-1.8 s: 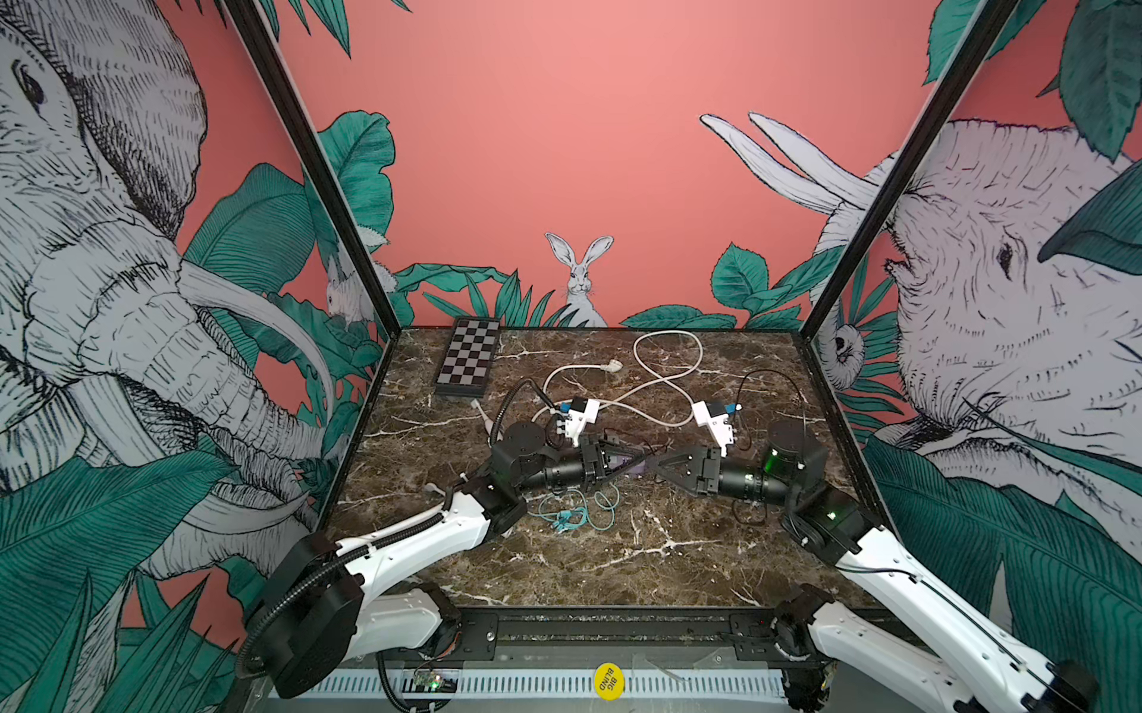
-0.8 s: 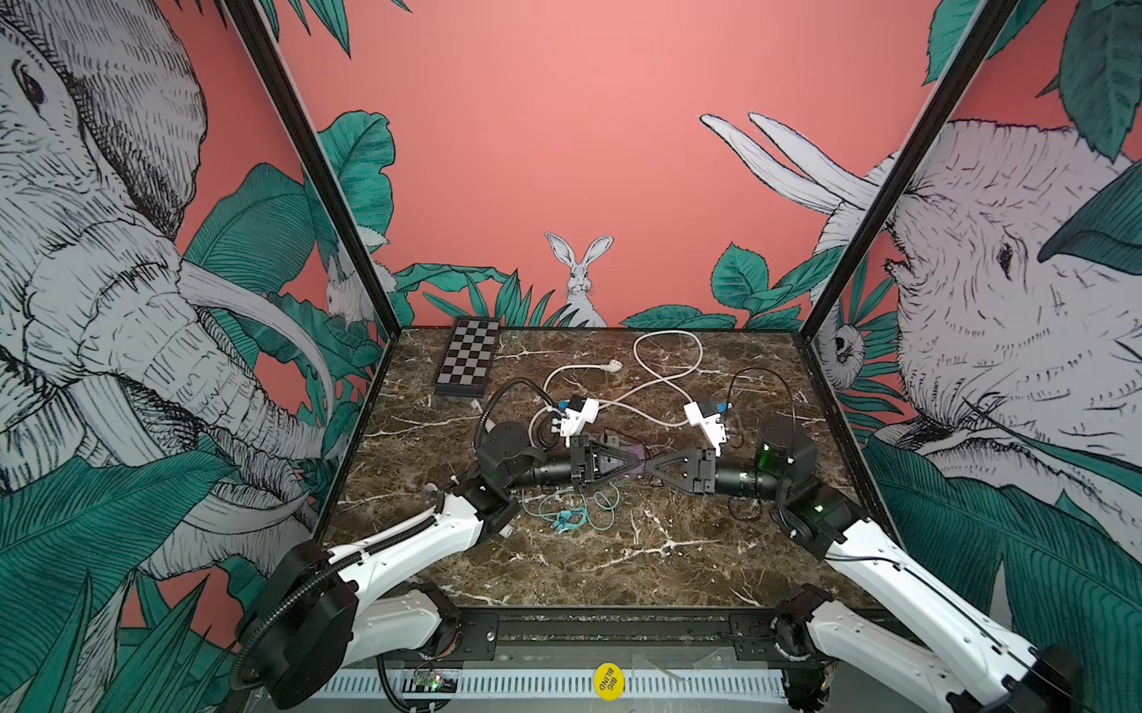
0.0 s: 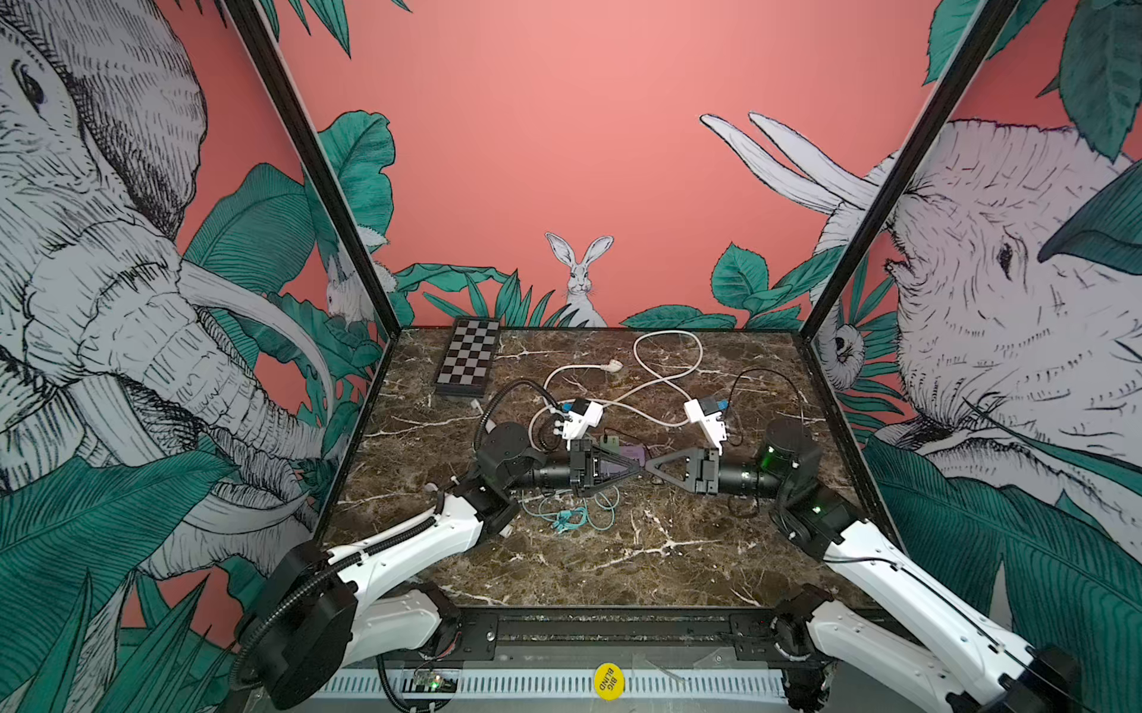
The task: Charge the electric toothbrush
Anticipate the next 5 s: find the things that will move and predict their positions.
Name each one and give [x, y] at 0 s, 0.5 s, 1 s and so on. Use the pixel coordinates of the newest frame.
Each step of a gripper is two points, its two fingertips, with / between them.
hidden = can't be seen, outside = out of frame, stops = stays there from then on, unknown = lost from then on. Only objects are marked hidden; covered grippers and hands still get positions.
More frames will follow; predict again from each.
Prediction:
robot's left gripper: [638, 470]/[639, 470] [641, 472]/[641, 471] [641, 473]/[641, 472] [642, 472]/[642, 471] [635, 475]/[640, 468] [551, 468]/[568, 449] [480, 533]/[507, 505] [464, 545]/[492, 519] [473, 538]/[494, 520] [480, 530]/[496, 517] [496, 514]/[507, 504]
robot's right gripper: [646, 465]/[646, 466] [645, 468]/[646, 468] [645, 470]/[645, 470] [644, 472]/[644, 472] [645, 470]/[645, 470] [649, 470]/[650, 470] [648, 480]/[649, 480] [644, 483]/[644, 483] [641, 485]/[642, 485] stops

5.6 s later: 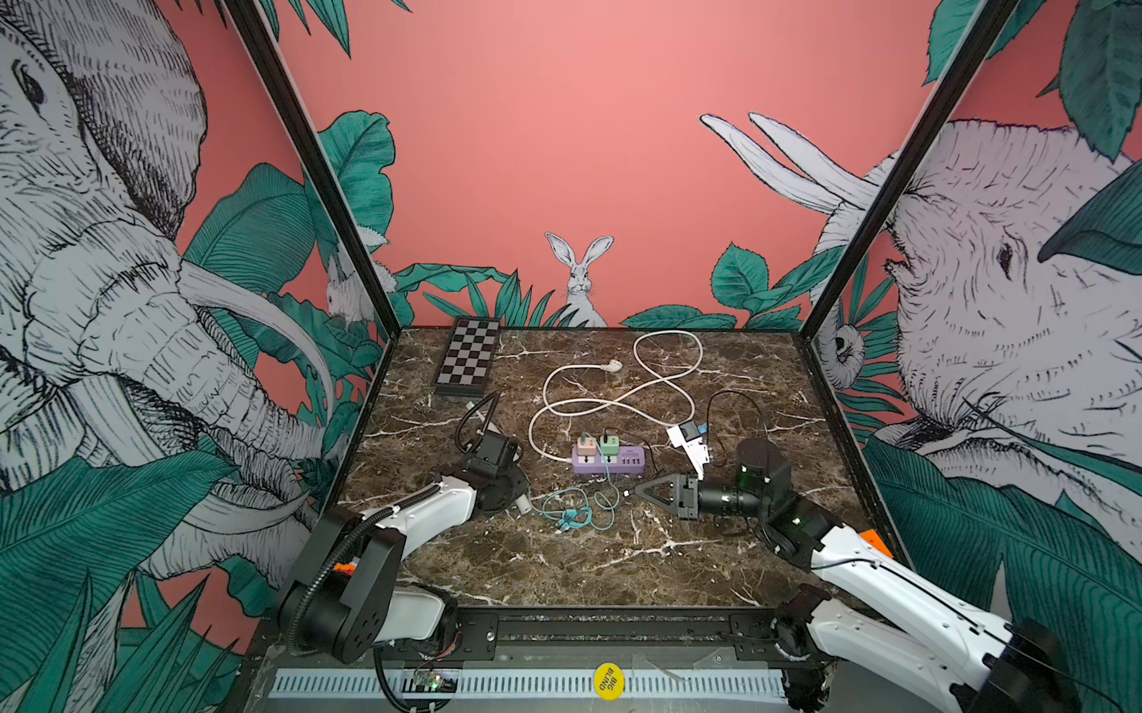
pink electric toothbrush: [501, 479] [505, 478] [498, 508] [516, 438] [537, 426] stops
black charging cable: [649, 465] [649, 465] [651, 465] [642, 453] [624, 453] [619, 449] stops
robot's left gripper: [509, 501]/[519, 493] [514, 497]/[521, 492] [506, 520]/[513, 514] [527, 450]/[530, 441] [548, 436]/[550, 426] stops
robot's right gripper: [635, 491]/[636, 490] [634, 490]/[634, 490] [636, 486]/[637, 485] [622, 473]/[623, 471] [589, 476]/[589, 474] [584, 462]/[585, 460] [576, 456]/[577, 454] stops

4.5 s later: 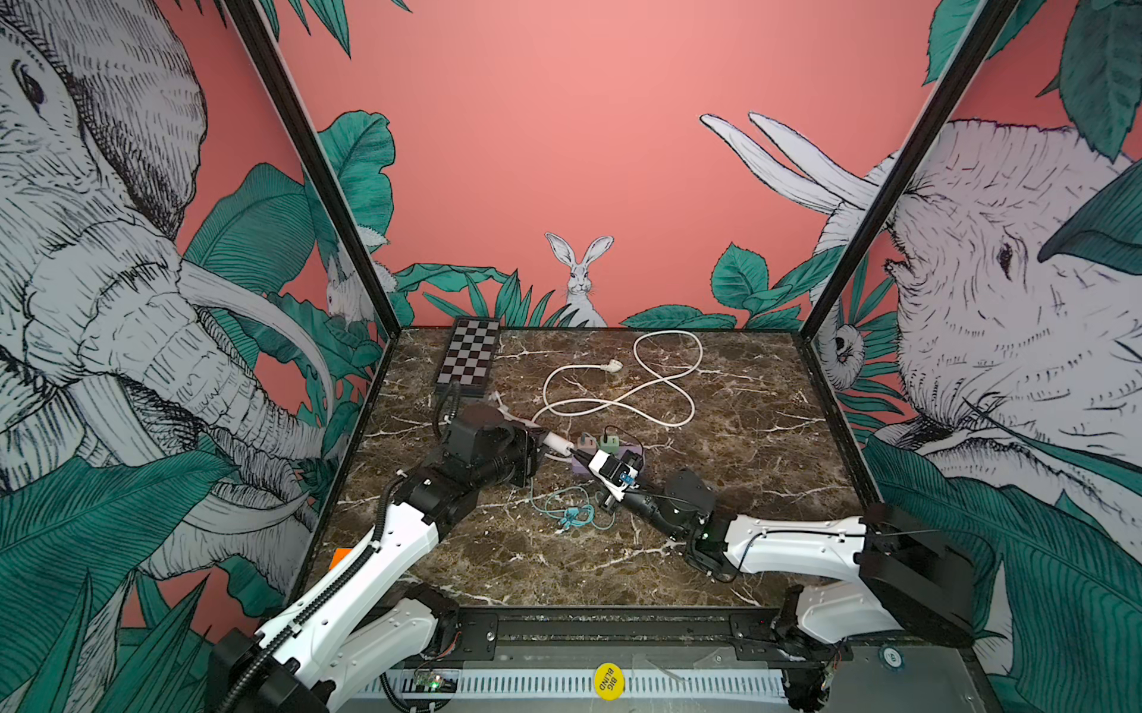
pink electric toothbrush: [537, 430] [537, 430] [537, 430] [536, 428] [535, 425] [533, 422] [530, 421] [528, 421] [518, 424] [492, 486] [493, 501]
black charging cable: [617, 446] [617, 446] [617, 446] [617, 445] [615, 444] [613, 444] [612, 444] [612, 444] [602, 460] [588, 492] [587, 497]
robot's left gripper: [549, 441]/[549, 431] [549, 440]/[550, 430] [548, 439]/[549, 430] [548, 439]/[549, 430] [546, 434]/[546, 425] [544, 431]/[544, 421] [541, 429]/[541, 420] [539, 429]/[539, 420] [527, 432]/[528, 423] [498, 498]/[502, 490] [497, 509]/[503, 502]
robot's right gripper: [574, 456]/[575, 454] [576, 456]/[577, 455] [574, 455]/[575, 453] [572, 454]/[573, 452] [566, 449]/[567, 448] [561, 445]/[563, 444] [562, 442]/[563, 441] [560, 441]/[561, 440] [561, 510]/[577, 479] [614, 523]/[647, 468] [620, 510]/[659, 466]

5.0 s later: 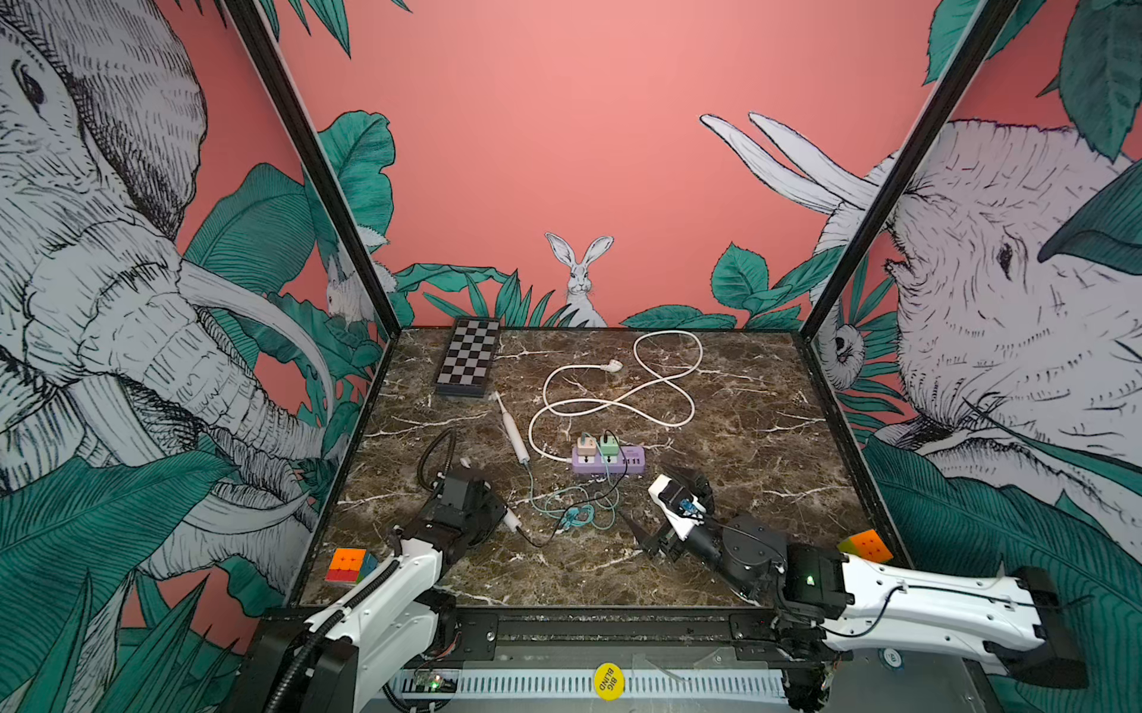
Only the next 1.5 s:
robot's left gripper: [497, 509]/[503, 502] [465, 480]/[500, 453] [411, 442]/[457, 428] [430, 434]/[472, 432]
robot's right gripper: [620, 510]/[659, 466] [691, 441]/[745, 432] [759, 421]/[808, 428] [748, 428]/[793, 433]

